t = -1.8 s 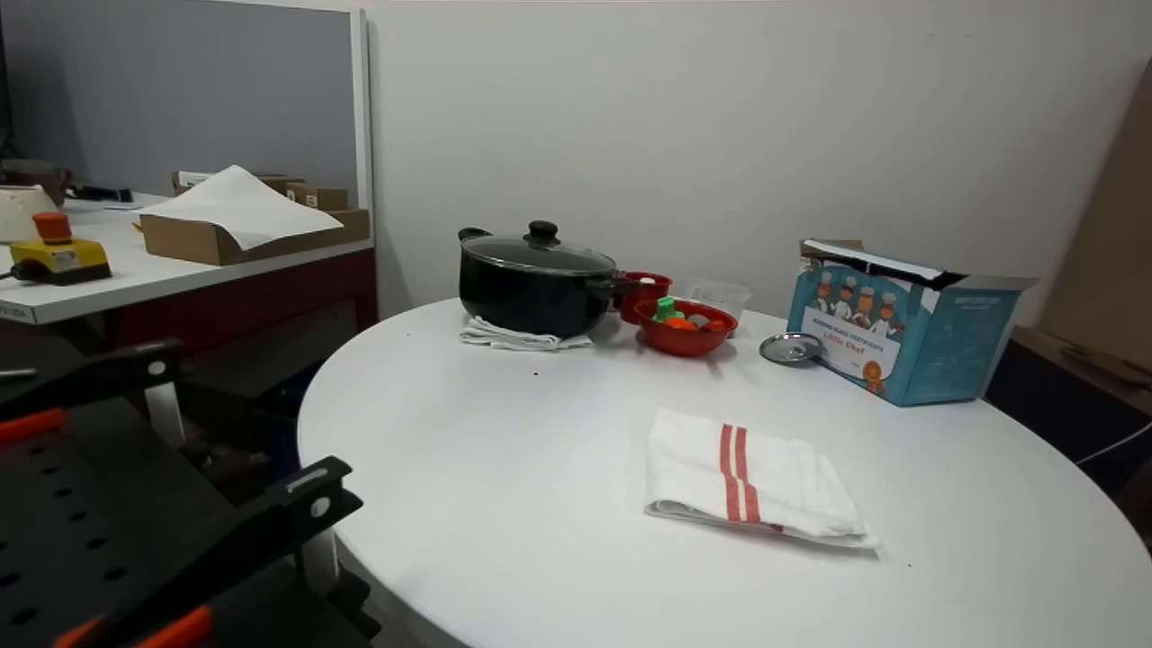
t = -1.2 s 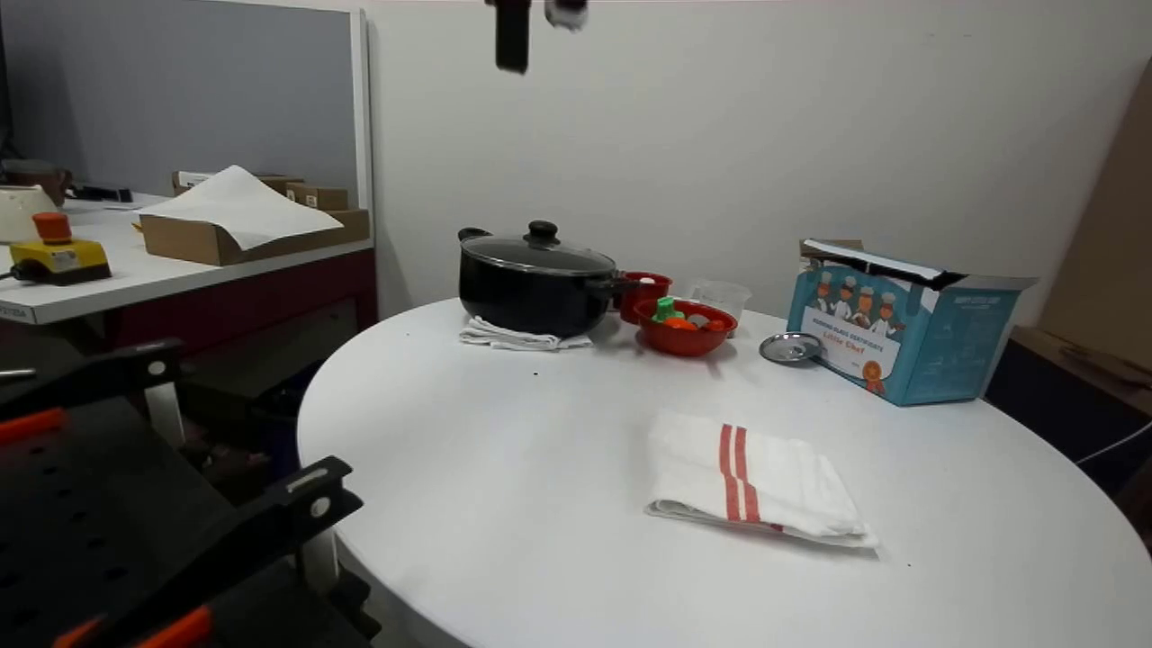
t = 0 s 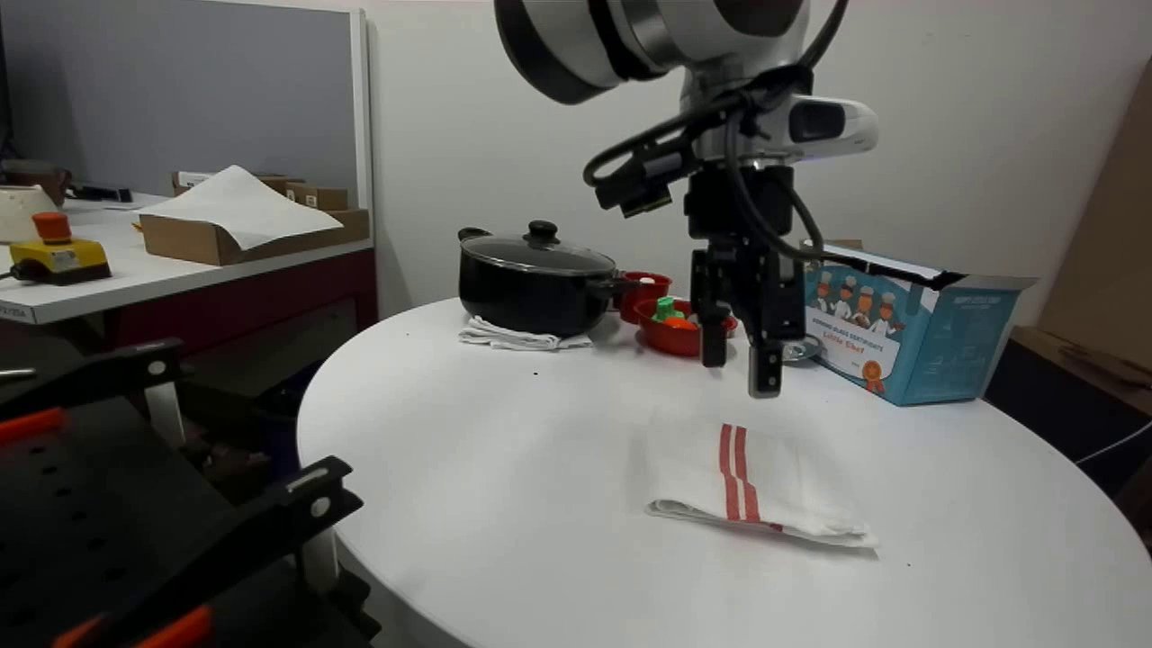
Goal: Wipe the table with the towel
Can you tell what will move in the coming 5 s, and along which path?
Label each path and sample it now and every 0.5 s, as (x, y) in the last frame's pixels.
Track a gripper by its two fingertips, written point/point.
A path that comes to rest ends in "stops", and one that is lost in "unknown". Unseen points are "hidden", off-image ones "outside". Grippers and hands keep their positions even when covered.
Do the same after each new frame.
white towel with red stripes: (751, 479) (751, 480) (751, 481) (749, 468) (742, 453) (719, 439) (689, 427) (658, 415) (531, 393) (368, 390) (257, 414)
gripper: (761, 393)/(713, 365) (794, 483)/(760, 440) (757, 527)/(739, 487) (765, 513)/(741, 467) (751, 477)/(727, 432) (723, 459)/(704, 413) (710, 459)/(703, 439) (657, 437)/(653, 431) (522, 409)/(517, 404) (361, 395)/(355, 391) (248, 417)/(240, 413)

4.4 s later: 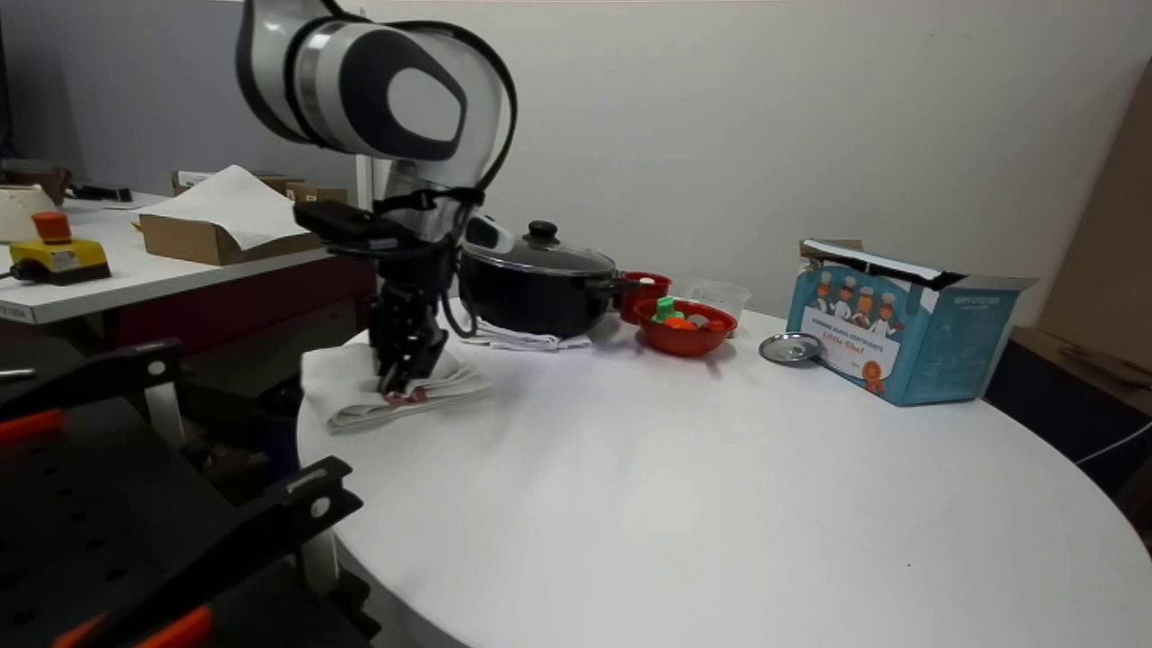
white towel with red stripes: (391, 385) (280, 409) (254, 446) (263, 421) (408, 352) (545, 363) (695, 462) (654, 477) (494, 425) (350, 374) (366, 366)
gripper: (395, 397)/(390, 393) (248, 410)/(241, 407) (278, 426)/(271, 423) (283, 416)/(277, 412) (424, 309)/(417, 306) (541, 325)/(535, 323) (706, 433)/(698, 427) (650, 506)/(643, 499) (499, 429)/(492, 425) (347, 372)/(340, 370) (377, 362)/(371, 360)

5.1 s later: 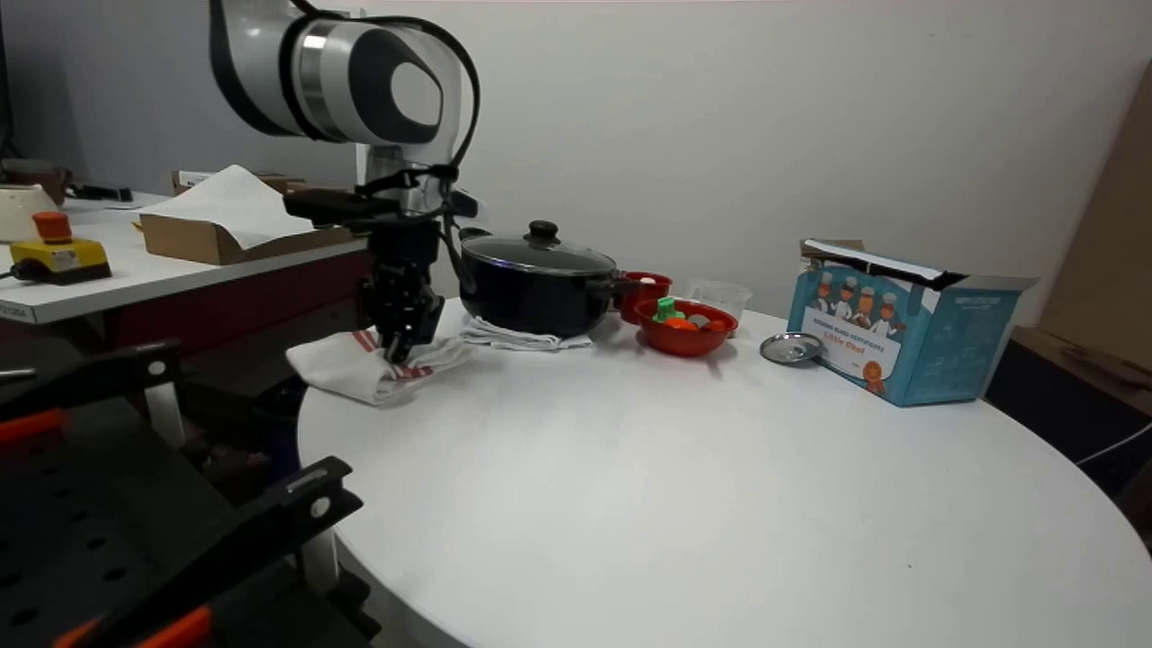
white towel with red stripes: (373, 365) (531, 423) (740, 556) (884, 646) (894, 637) (913, 621) (933, 605) (931, 572) (860, 511) (850, 503) (850, 502)
gripper: (392, 365)/(386, 362) (534, 429)/(528, 425) (734, 587)/(725, 576) outside outside (917, 592)/(904, 580) (999, 642)/(983, 627) (927, 593)/(916, 583) (843, 519)/(834, 512) stops

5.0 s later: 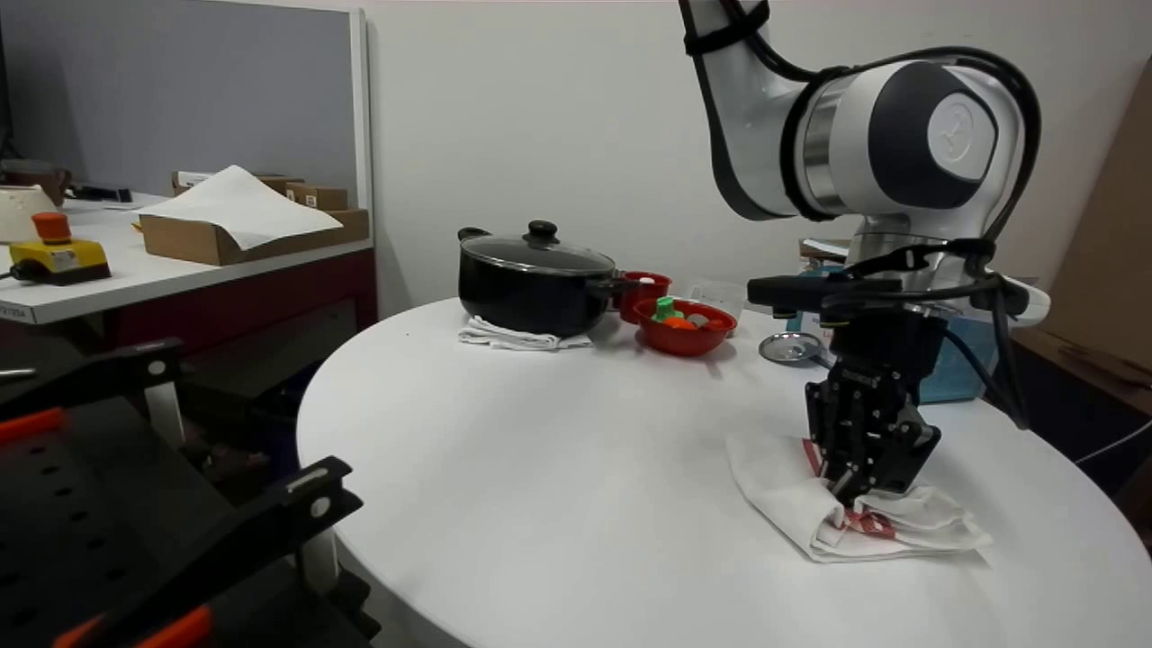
white towel with red stripes: (850, 502) (850, 502) (850, 502) (767, 477) (750, 477) (684, 482) (594, 498) (583, 491) (663, 445) (794, 463) (873, 473)
gripper: (838, 514)/(829, 507) (838, 514)/(829, 507) (838, 514)/(829, 507) (762, 484)/(753, 479) (761, 485)/(753, 481) (691, 487)/(682, 483) (600, 501)/(590, 497) (595, 490)/(585, 487) (663, 444)/(655, 441) (774, 451)/(766, 447) (953, 526)/(943, 520)

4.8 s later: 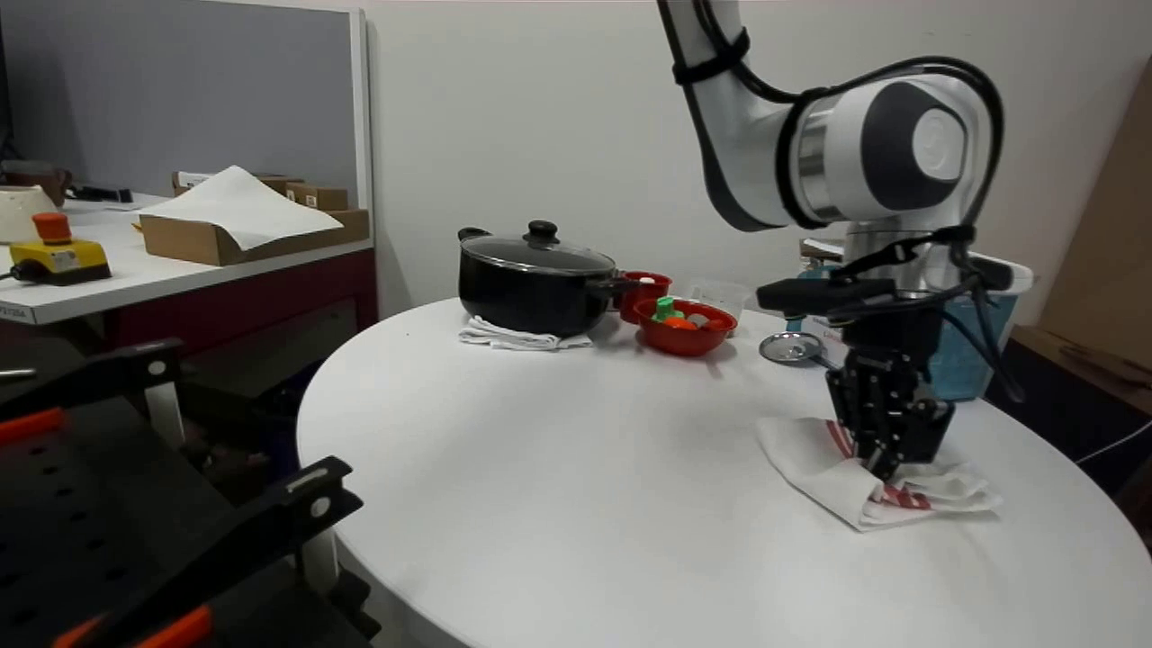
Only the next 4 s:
white towel with red stripes: (873, 473) (874, 473) (875, 473) (871, 475) (794, 499) (709, 526) (592, 562) (513, 587) (513, 587)
gripper: (870, 486)/(861, 481) (1065, 592)/(1052, 583) (977, 525)/(967, 519) (879, 484)/(867, 481) (816, 493)/(804, 491) (737, 535)/(723, 532) (593, 616)/(535, 603) (542, 613)/(414, 578) (595, 509)/(488, 470)

